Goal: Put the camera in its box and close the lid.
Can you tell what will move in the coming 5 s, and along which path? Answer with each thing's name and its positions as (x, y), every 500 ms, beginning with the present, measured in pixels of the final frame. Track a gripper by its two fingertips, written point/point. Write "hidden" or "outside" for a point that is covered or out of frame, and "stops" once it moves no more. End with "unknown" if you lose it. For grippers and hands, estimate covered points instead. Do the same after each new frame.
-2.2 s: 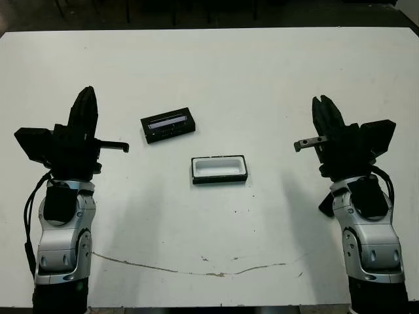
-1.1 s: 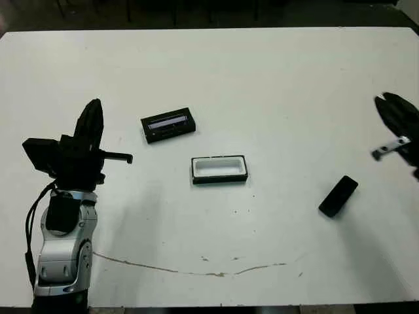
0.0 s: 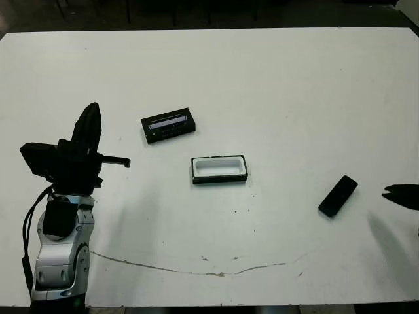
black rectangular camera: (338, 196) (338, 196) (338, 196) (326, 188) (318, 183) (317, 183) (309, 178) (299, 176) (295, 175) stops
left gripper: (92, 103)/(97, 103) (94, 105)/(98, 104) (97, 106)/(101, 105) (100, 108)/(104, 107) (101, 109)/(105, 108) stops
right gripper: (382, 194)/(384, 188) (367, 207)/(369, 201) (359, 205)/(361, 199) (346, 195)/(348, 189) (336, 189)/(338, 184) (331, 186)/(333, 181) (316, 179)/(319, 173) (300, 166)/(302, 161) (311, 147)/(315, 142) (328, 126)/(334, 121) (313, 142)/(329, 135)

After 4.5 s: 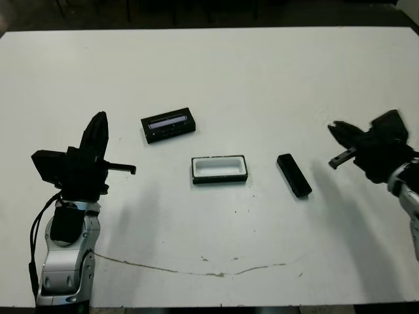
black rectangular camera: (294, 175) (294, 175) (294, 175) (294, 175) (294, 175) (294, 175) (294, 175) (296, 172) (298, 166) (295, 135) (285, 102)
right gripper: (328, 126)/(334, 121) (313, 142)/(329, 135) (297, 156)/(327, 146) (283, 161)/(331, 145) (277, 166)/(328, 149) (278, 173)/(324, 161) (280, 180)/(319, 173) (287, 182)/(313, 176) (294, 177)/(311, 170) (293, 147)/(309, 137) (287, 115)/(299, 102)

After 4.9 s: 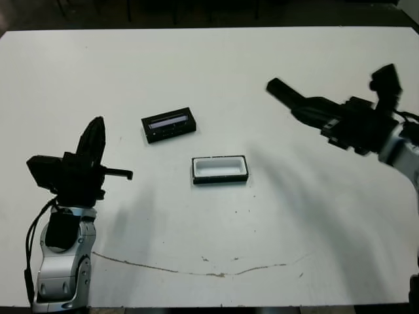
black rectangular camera: (290, 97) (267, 119) (244, 141) (236, 153) (234, 162) (229, 165) (220, 165) stops
left gripper: (98, 118)/(102, 117) (99, 118)/(104, 117) (101, 118)/(105, 118) (102, 119)/(106, 118) (102, 120)/(107, 119) (103, 120)/(107, 119) (104, 120)/(108, 120) (104, 121)/(108, 120) (104, 121)/(108, 120) (102, 117)/(107, 116) (93, 94)/(98, 94)
right gripper: (291, 111)/(304, 98) (272, 130)/(279, 115) (254, 149)/(254, 132) (248, 160)/(246, 142) (245, 169)/(243, 152) (240, 171)/(238, 155) (232, 171)/(228, 155) (235, 173)/(229, 155) (244, 153)/(241, 115) (254, 133)/(258, 81) (267, 139)/(289, 113)

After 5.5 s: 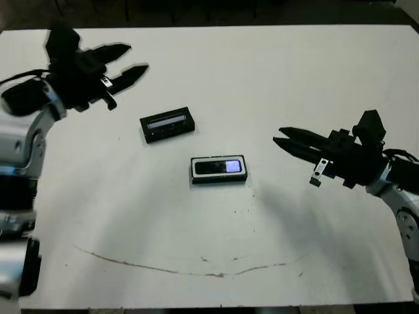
black box lid: (168, 125) (168, 125) (168, 125) (168, 125) (168, 124) (167, 121) (170, 117) (167, 107) (170, 112) (187, 148) (196, 161)
left gripper: (131, 46)/(149, 65) (151, 82)/(164, 114) (156, 88)/(168, 122) (159, 95)/(172, 130) (156, 108)/(171, 139) (151, 113)/(167, 134) (152, 117)/(166, 134) (146, 111)/(162, 128) (147, 115)/(163, 136) (164, 144)/(175, 169) (175, 157)/(183, 181)
right gripper: (272, 138)/(279, 129) (277, 137)/(280, 132) (277, 147)/(280, 142) (277, 154)/(280, 149) (277, 154)/(280, 149) (277, 155)/(280, 149) (276, 156)/(279, 150) (275, 155)/(277, 150) stops

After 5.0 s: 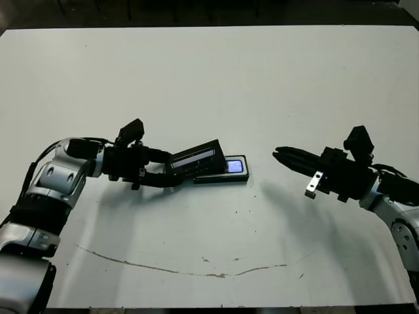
black box lid: (196, 161) (203, 161) (209, 162) (217, 164) (225, 168) (225, 169) (222, 169) stops
left gripper: (175, 157)/(183, 181) (183, 158)/(190, 181) (188, 158)/(195, 182) (198, 157)/(203, 181) (206, 157)/(210, 183) (206, 156)/(209, 183) (202, 155)/(204, 184) (192, 147)/(194, 189) (139, 156)/(147, 198) (115, 115)/(149, 134) (182, 120)/(194, 122)
right gripper: (272, 154)/(275, 148) (272, 154)/(275, 149) (273, 154)/(276, 149) (274, 154)/(277, 149) (277, 155)/(280, 151) (276, 156)/(279, 151) (276, 157)/(279, 152) (276, 158)/(278, 152) (274, 157)/(278, 152) (283, 148)/(287, 145) (279, 151)/(284, 148)

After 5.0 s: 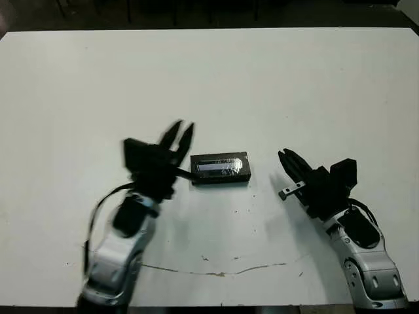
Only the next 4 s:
left gripper: (182, 120)/(194, 122) (215, 135)/(221, 135) (219, 139)/(224, 139) (212, 140)/(217, 141) (133, 102)/(138, 103) (112, 114)/(117, 113) (110, 139)/(114, 138) (114, 142)/(118, 141) (117, 145)/(120, 144)
right gripper: (279, 151)/(284, 148) (281, 149)/(286, 147) (281, 148)/(286, 146) (279, 150)/(284, 148) (287, 139)/(293, 137) (292, 134)/(298, 132) (295, 131)/(302, 130) (289, 142)/(296, 142) (285, 152)/(291, 151)

